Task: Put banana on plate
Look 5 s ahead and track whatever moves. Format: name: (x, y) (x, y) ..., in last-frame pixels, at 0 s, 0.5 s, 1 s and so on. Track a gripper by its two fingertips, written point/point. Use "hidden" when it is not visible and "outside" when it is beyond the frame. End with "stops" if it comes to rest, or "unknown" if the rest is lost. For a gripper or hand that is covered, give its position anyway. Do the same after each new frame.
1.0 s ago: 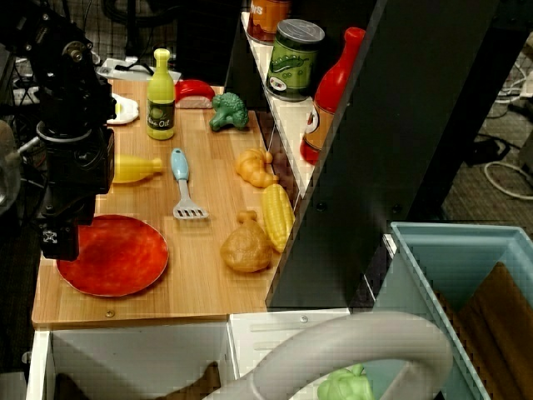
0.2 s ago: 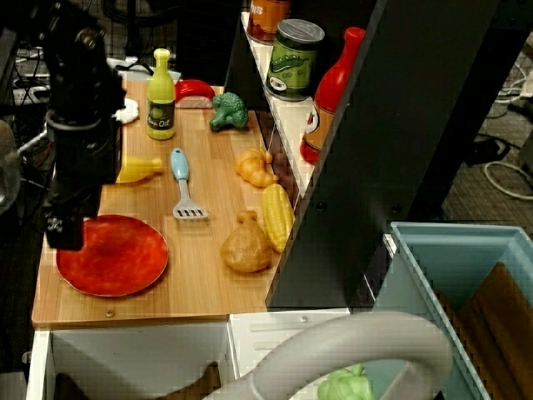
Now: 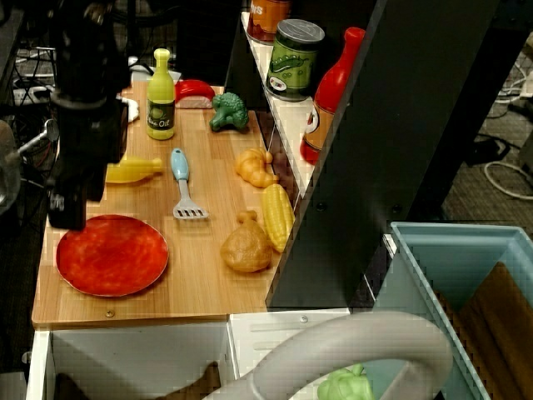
yellow toy banana: (115, 168) (115, 168) (115, 168) (115, 168) (115, 168) (114, 171) (114, 174) (113, 168) (87, 178) (54, 229) (85, 230)
black robot gripper: (67, 227)/(88, 199) (79, 164)/(97, 140) (108, 154)/(118, 132) (120, 165)/(128, 141) (116, 175)/(125, 150) (111, 192)/(119, 166) (110, 197)/(119, 171) (106, 191)/(117, 165) (76, 203)/(90, 174) (41, 257)/(60, 224) (72, 256)/(89, 224)

